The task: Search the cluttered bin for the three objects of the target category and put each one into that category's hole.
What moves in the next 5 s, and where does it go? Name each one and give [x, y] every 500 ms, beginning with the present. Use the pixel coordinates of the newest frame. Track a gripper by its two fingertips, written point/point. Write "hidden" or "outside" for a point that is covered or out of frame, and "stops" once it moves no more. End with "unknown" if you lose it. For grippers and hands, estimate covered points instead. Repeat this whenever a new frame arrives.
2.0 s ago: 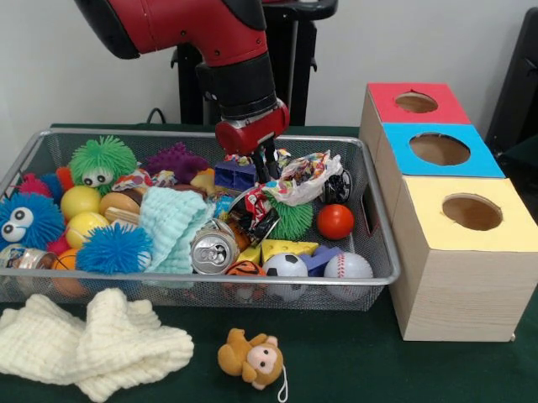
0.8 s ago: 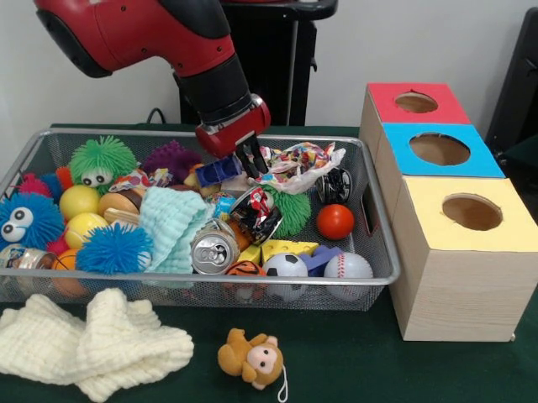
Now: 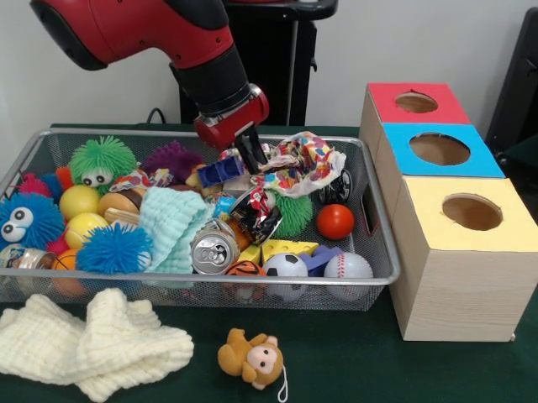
crumpled polka-dot paper: [301, 165] [307, 171] [294, 164] [285, 160] [270, 158] [235, 169] [218, 173] [210, 174] [205, 173] [203, 172] [209, 176]
blue toy brick: [221, 172] [222, 172] [212, 172] [204, 173] [198, 175] hidden hidden hidden hidden hidden hidden
gripper: [258, 172]/[258, 172] [258, 170]/[258, 170] [244, 164]/[244, 164] [226, 162]/[226, 162] [210, 163]/[210, 163] [185, 171]/[185, 171] [161, 180]/[161, 180] [148, 185]/[148, 185] [151, 180]/[130, 194] [148, 179]/[125, 194] [127, 177]/[106, 193]

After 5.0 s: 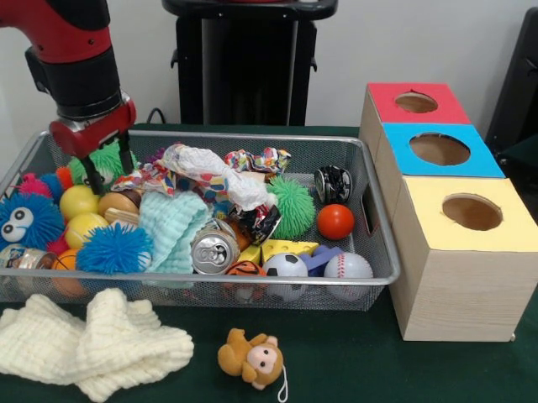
crumpled polka-dot paper: [210, 176] [210, 176] [210, 176] [210, 176] [210, 176] [210, 176] [211, 176] [214, 175] [218, 168] [230, 160] [246, 152]
light blue cloth: [172, 233] [172, 233] [172, 233] [172, 233] [172, 233] [172, 233] [173, 232] [174, 232] [180, 229] [195, 226] [249, 216]
green spiky ball with eyes: [103, 165] [103, 165] [101, 163] [98, 163] [91, 166] [93, 165] [100, 161] [111, 156] [104, 172] [87, 198] [89, 199]
yellow tennis ball: [82, 204] [80, 203] [79, 201] [81, 203] [77, 203] [80, 203] [88, 204] [103, 207] [117, 214] [127, 226] [153, 232]
yellow tennis ball: [87, 232] [87, 232] [87, 232] [87, 232] [87, 232] [87, 232] [87, 232] [87, 232] [87, 235] [82, 236] [106, 229]
blue spiky ball with eyes: [115, 253] [115, 253] [115, 253] [115, 253] [115, 253] [115, 253] [115, 253] [116, 253] [119, 254] [124, 258] [138, 262]
small crumpled colorful paper: [140, 181] [140, 181] [139, 180] [135, 178] [134, 178] [134, 178] [135, 179] [138, 181] [139, 187] [146, 199] [186, 202]
crushed silver can: [214, 249] [214, 249] [214, 249] [214, 249] [214, 249] [214, 249] [215, 249] [215, 249] [219, 248] [230, 246] [265, 237]
crushed black and red can: [255, 217] [255, 217] [255, 217] [255, 217] [255, 217] [255, 217] [256, 218] [258, 218] [260, 217] [266, 215] [307, 206]
green spiky ball: [290, 208] [290, 208] [290, 208] [290, 208] [290, 208] [290, 208] [290, 208] [290, 208] [291, 208] [293, 206] [308, 192]
blue toy brick: hidden hidden hidden hidden hidden hidden hidden hidden hidden [177, 175] [210, 177]
gripper: [120, 177]/[100, 193] [94, 186]/[76, 202] [87, 176]/[70, 194] [59, 184]/[42, 203] [54, 196]/[38, 214] [61, 199]/[43, 217] [74, 189]/[52, 206] [106, 183]/[85, 201] [125, 187]/[104, 206] [146, 220]/[122, 238] [213, 225]/[193, 242]

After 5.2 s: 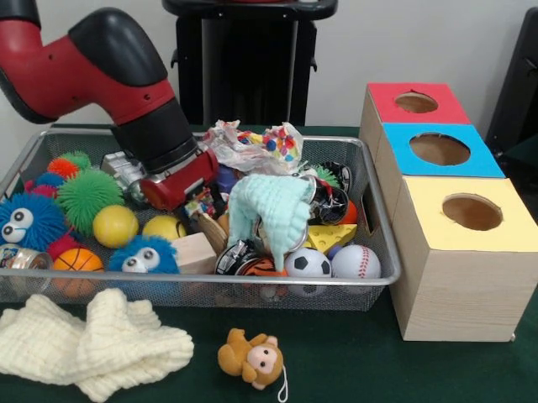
crumpled polka-dot paper: [252, 149] [255, 149] [263, 149] [265, 149] [259, 140] [278, 132] [285, 133] [287, 134] [285, 134] [280, 134] [267, 133]
small crumpled colorful paper: [202, 203] [208, 203] [210, 190] [236, 173] [293, 150] [319, 145] [323, 149] [322, 153] [320, 155] [314, 155] [300, 153]
green spiky ball: [314, 186] [314, 186] [314, 186] [314, 186] [314, 186] [313, 186] [312, 185] [311, 187] [309, 188] [305, 188] [294, 187]
blue toy brick: [224, 178] [225, 177] hidden hidden [219, 167] stops
gripper: [223, 227]/[204, 244] [228, 227]/[210, 242] [233, 204]/[215, 218] [254, 187]/[237, 200] [306, 157]/[293, 173] [339, 152]/[328, 167] [346, 157]/[336, 171] [344, 170]/[334, 182] [341, 171]/[331, 182] [335, 172]/[323, 183] [322, 169]/[310, 181]

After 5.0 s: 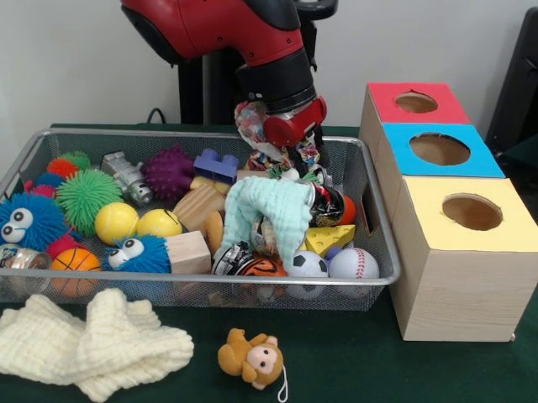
crumpled polka-dot paper: [267, 133] [261, 132] [260, 132] [252, 133] [251, 133] [248, 130] stops
small crumpled colorful paper: [300, 153] [295, 152] [293, 152] [282, 148] [278, 149] [283, 151] stops
gripper: [322, 169]/[310, 181] [317, 166]/[306, 179] [317, 165]/[306, 178] [304, 163]/[289, 177] [298, 168]/[279, 182] [320, 173]/[301, 185] [343, 169]/[326, 180] [354, 164]/[337, 175] [355, 167]/[338, 177] [333, 170]/[314, 179] [306, 172]/[285, 180]

